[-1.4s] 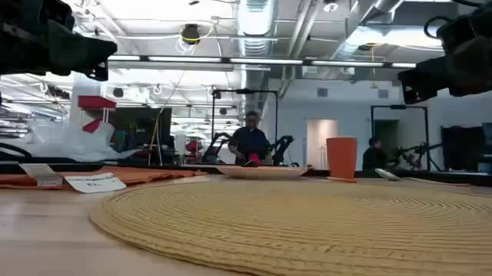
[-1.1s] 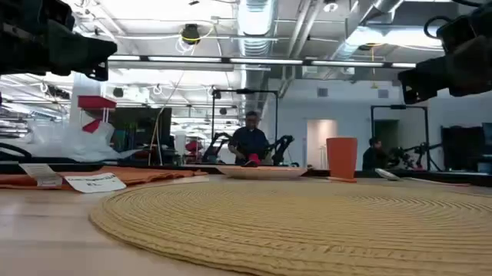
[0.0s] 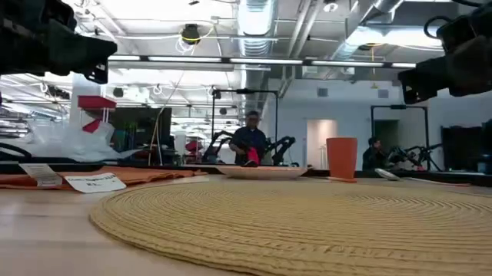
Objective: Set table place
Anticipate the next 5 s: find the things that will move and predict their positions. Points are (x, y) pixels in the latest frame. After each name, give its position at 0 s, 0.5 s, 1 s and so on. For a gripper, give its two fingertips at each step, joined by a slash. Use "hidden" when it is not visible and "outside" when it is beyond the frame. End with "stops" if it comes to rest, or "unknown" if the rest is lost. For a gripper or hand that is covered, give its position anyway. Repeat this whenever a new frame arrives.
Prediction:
left gripper: (117, 47)/(115, 50) (124, 53)/(122, 56) (132, 60)/(129, 62) (144, 49)/(141, 52) (163, 14)/(159, 16) (158, 43)/(155, 43) (146, 87)/(147, 87) (135, 132)/(138, 131) (139, 148)/(143, 147) (147, 156)/(153, 155) (154, 163)/(160, 163)
right gripper: (398, 74)/(401, 77) (391, 79)/(394, 82) (384, 84)/(387, 86) (383, 68)/(386, 71) (391, 22)/(394, 25) (385, 26)/(390, 32) (377, 43)/(383, 51) (368, 60)/(376, 70) (366, 64)/(374, 75) stops

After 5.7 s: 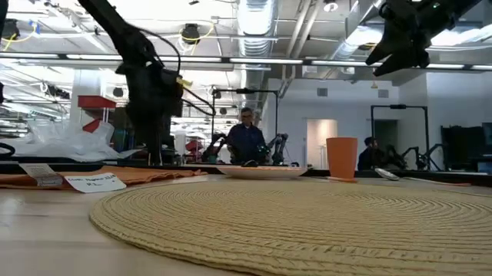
orange cloth napkin: (98, 177) (98, 177) (98, 177) (98, 177) (98, 177) (98, 177) (97, 178) (90, 176) (69, 166) (74, 161) (118, 156)
left gripper: (154, 164)/(160, 163) (120, 124)/(123, 122) (55, 133)/(60, 130) (28, 146)/(36, 143) (22, 165)/(37, 163) (27, 180)/(54, 174) (34, 192)/(56, 183) (36, 182)/(43, 178) (52, 151)/(58, 148) (95, 150)/(99, 146) (143, 130)/(147, 127)

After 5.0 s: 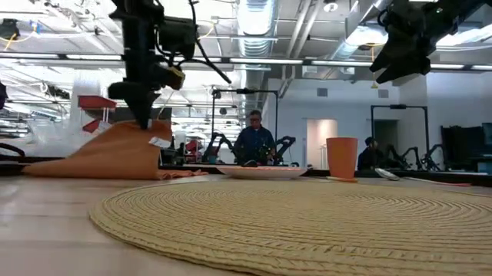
orange cloth napkin: (118, 156) (129, 156) (140, 156) (150, 156) (152, 158) (149, 163) (146, 166) (141, 168) stops
left gripper: (143, 130)/(147, 127) (152, 130)/(156, 127) (162, 130)/(165, 127) (170, 130)/(173, 127) (170, 136)/(173, 134) (168, 147)/(171, 145) (162, 155)/(166, 152) (147, 164)/(152, 161) (142, 168)/(147, 166) (151, 165)/(156, 163) (154, 166)/(159, 164)
right gripper: (370, 71)/(377, 83) (368, 77)/(376, 88) (366, 83)/(375, 93) (365, 88)/(374, 97) (366, 88)/(374, 97) (366, 86)/(374, 97) (367, 86)/(374, 97) (367, 86)/(374, 97) (367, 87)/(375, 98) stops

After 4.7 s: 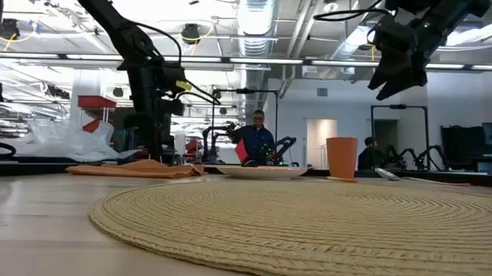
orange cloth napkin: (138, 169) (138, 169) (138, 169) (138, 169) (134, 155) (129, 141) (128, 135) (138, 156) (135, 168) (140, 168) (145, 168)
left gripper: (155, 164)/(160, 163) (153, 167)/(158, 165) (152, 170)/(156, 168) (151, 173)/(155, 170) (148, 145)/(152, 142) (145, 116)/(149, 114) (142, 98)/(146, 96) (138, 123)/(142, 122) (129, 161)/(135, 159) (120, 165)/(129, 162) (111, 168)/(124, 166)

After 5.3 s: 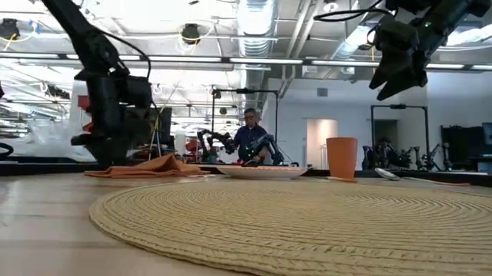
orange cloth napkin: (148, 168) (140, 168) (140, 168) (138, 168) (126, 166) (111, 146) (137, 107) (154, 117) (150, 139) (122, 154) (100, 168)
left gripper: (105, 170)/(121, 168) (83, 147)/(98, 145) (78, 165)/(92, 163) (78, 173)/(91, 172) (76, 162)/(81, 161) (84, 104)/(89, 102) (124, 62)/(129, 60) (153, 77)/(157, 75) (133, 101)/(138, 99) (97, 118)/(102, 115) (86, 136)/(96, 132)
right gripper: (370, 88)/(378, 100) (370, 88)/(378, 100) (370, 88)/(378, 100) (370, 87)/(377, 99) (369, 87)/(378, 99) (369, 89)/(378, 101) (368, 100)/(377, 110) (367, 97)/(375, 108) (365, 96)/(373, 107) (364, 94)/(371, 106) (365, 92)/(371, 106)

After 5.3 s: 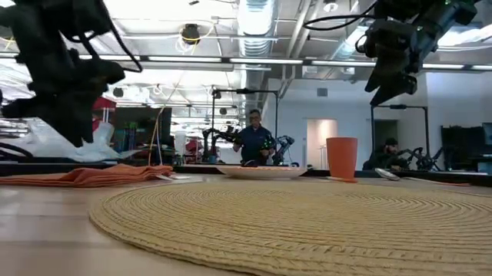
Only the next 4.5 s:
orange cloth napkin: (86, 176) (82, 178) (51, 177) (33, 177) stops
left gripper: (79, 147)/(91, 143) (68, 169)/(77, 167) outside outside outside outside outside outside outside outside
right gripper: (365, 90)/(371, 106) (366, 92)/(371, 105) (366, 93)/(371, 104) (367, 92)/(370, 103) (367, 89)/(369, 102) (368, 85)/(369, 100) (368, 82)/(370, 99) stops

